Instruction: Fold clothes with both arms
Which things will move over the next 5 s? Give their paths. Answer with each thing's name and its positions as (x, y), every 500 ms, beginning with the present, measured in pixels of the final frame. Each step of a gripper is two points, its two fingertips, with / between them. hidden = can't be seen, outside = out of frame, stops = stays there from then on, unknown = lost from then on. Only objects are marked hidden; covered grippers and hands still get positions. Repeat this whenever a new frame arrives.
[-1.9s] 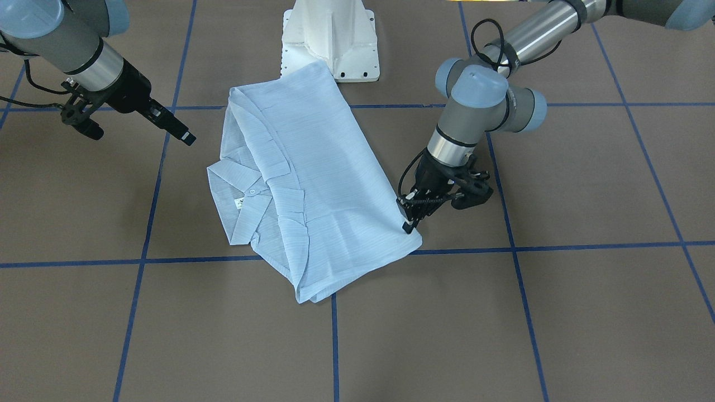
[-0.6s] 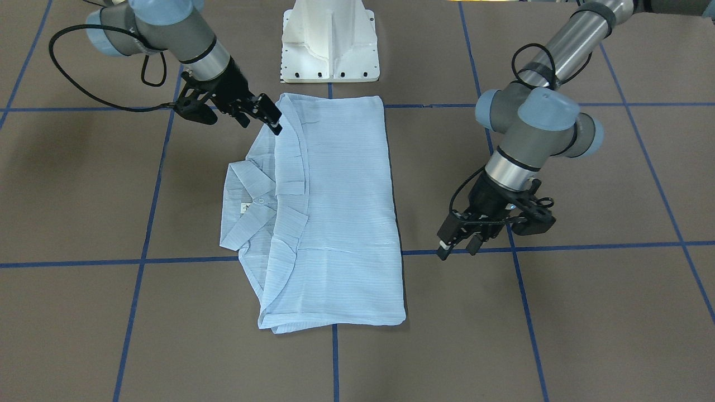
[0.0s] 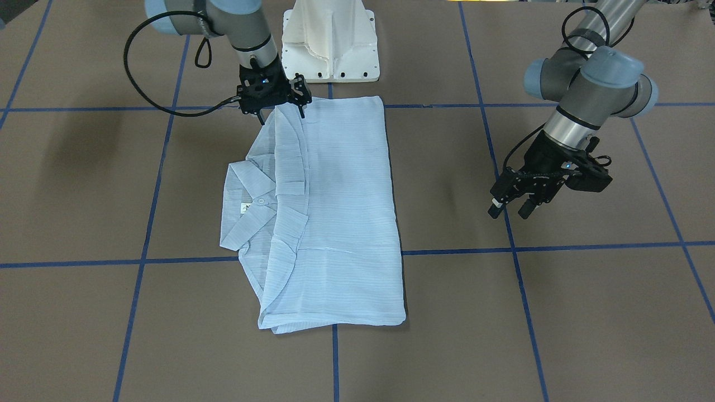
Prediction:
robot's left gripper: (520, 218)/(492, 217) (515, 207)/(487, 204) (510, 200)/(481, 195) (509, 200)/(481, 195) (509, 200)/(480, 195) (509, 199)/(480, 194) (508, 199)/(479, 193) (506, 196)/(477, 191) stops
robot's right gripper: (301, 116)/(265, 122) (298, 112)/(264, 119) (297, 111)/(266, 118) (298, 114)/(269, 121) (300, 117)/(270, 124) (295, 120)/(266, 127) (274, 126)/(243, 133) (247, 121)/(214, 129) (267, 119)/(234, 127) (292, 124)/(261, 132) (304, 127)/(275, 137)

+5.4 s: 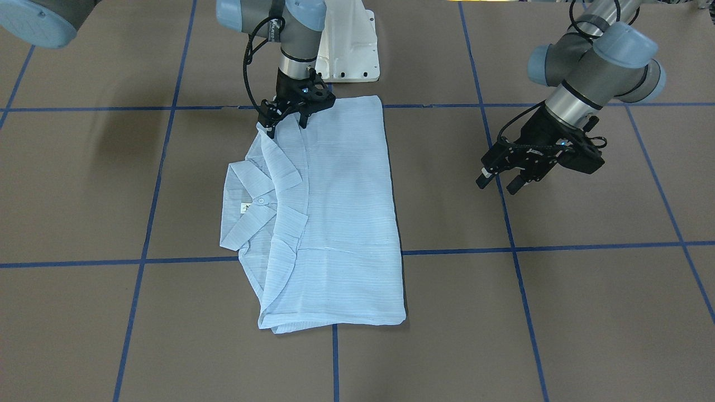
robot's left gripper: (508, 193)/(479, 187) (508, 193)/(479, 186) (507, 191)/(478, 185) (505, 188)/(477, 181) (505, 186)/(476, 179) (507, 186)/(478, 178) (507, 185)/(479, 178) (507, 186)/(479, 178) (508, 186)/(479, 179) (509, 183)/(480, 175) (511, 179)/(482, 171)
robot's right gripper: (300, 127)/(272, 137) (291, 127)/(262, 136) (271, 128)/(241, 136) (240, 125)/(207, 133) (233, 125)/(199, 133) (258, 140)/(223, 148) (282, 137)/(244, 137) (300, 126)/(269, 115) (294, 127)/(275, 107) (286, 125)/(275, 104) (275, 117)/(271, 96)

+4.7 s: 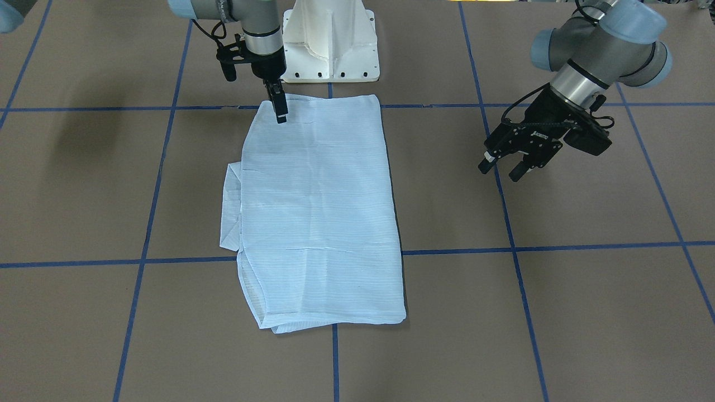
robot's left gripper: (510, 180)/(482, 172) (512, 180)/(483, 172) (513, 181)/(484, 173) (514, 182)/(485, 174) (515, 182)/(485, 174) (515, 182)/(486, 174) (515, 183)/(486, 175) (497, 172)/(471, 167) (431, 134)/(410, 136) (400, 104)/(380, 110) (384, 91)/(365, 98)
robot's right gripper: (281, 122)/(273, 101) (275, 115)/(272, 94) (279, 109)/(277, 89) (281, 106)/(278, 86) (280, 108)/(277, 88) (282, 106)/(280, 92) (286, 100)/(286, 100) (284, 100)/(284, 100) stops

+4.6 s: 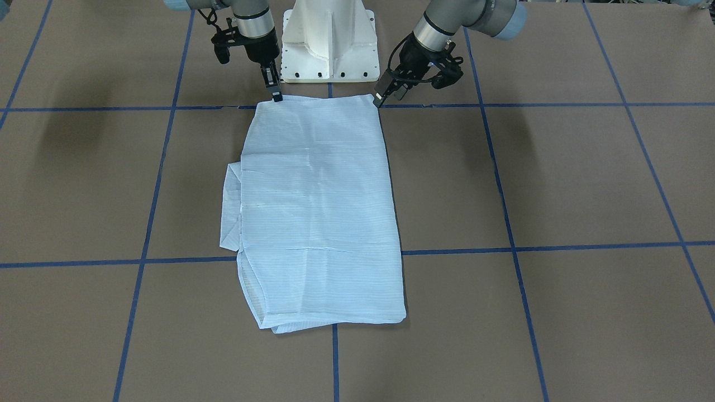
light blue shirt: (318, 216) (318, 216) (318, 216) (318, 216) (318, 216) (318, 218) (317, 221) (316, 238) (317, 246) (318, 252) (319, 258)
robot's left gripper: (396, 101)/(376, 107) (383, 91)/(365, 98) (380, 95)/(363, 102) (377, 99)/(361, 105) (369, 104)/(367, 105) (368, 108)/(367, 108) (367, 126)/(367, 126) (378, 158)/(378, 158) (381, 193)/(381, 193) (386, 240)/(386, 240) (391, 287)/(390, 287)
robot's right gripper: (278, 101)/(278, 100) (279, 99)/(279, 99) (279, 99)/(279, 98) (279, 98)/(279, 98) (280, 98)/(280, 98) (277, 104)/(277, 103) (277, 110)/(277, 110) (268, 142)/(268, 142) (267, 199)/(267, 199) (288, 269)/(288, 269) (278, 293)/(278, 292)

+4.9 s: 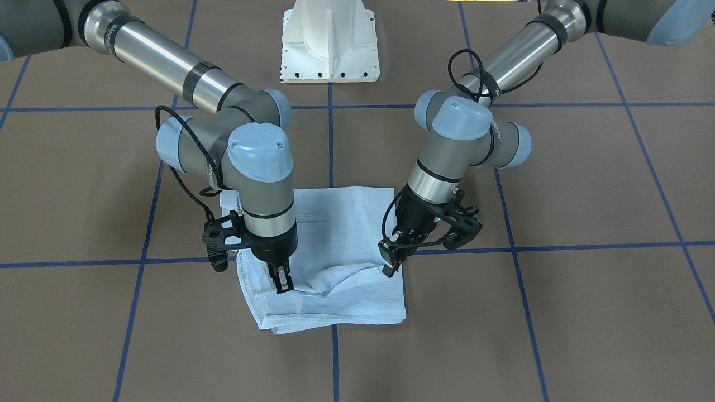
robot's left gripper: (388, 276)/(387, 276) (399, 301)/(399, 301) (399, 312)/(398, 312) (409, 320)/(403, 323) (438, 326)/(418, 335) (477, 280)/(454, 282) (521, 240)/(494, 235) (616, 214)/(581, 204) outside/(684, 176) outside outside
robot's right gripper: (281, 290)/(281, 290) (273, 299)/(273, 298) (270, 304)/(270, 303) (271, 317)/(266, 302) (259, 321)/(242, 288) (214, 291)/(187, 267) (144, 253)/(107, 241) (63, 210)/(15, 208) outside outside outside

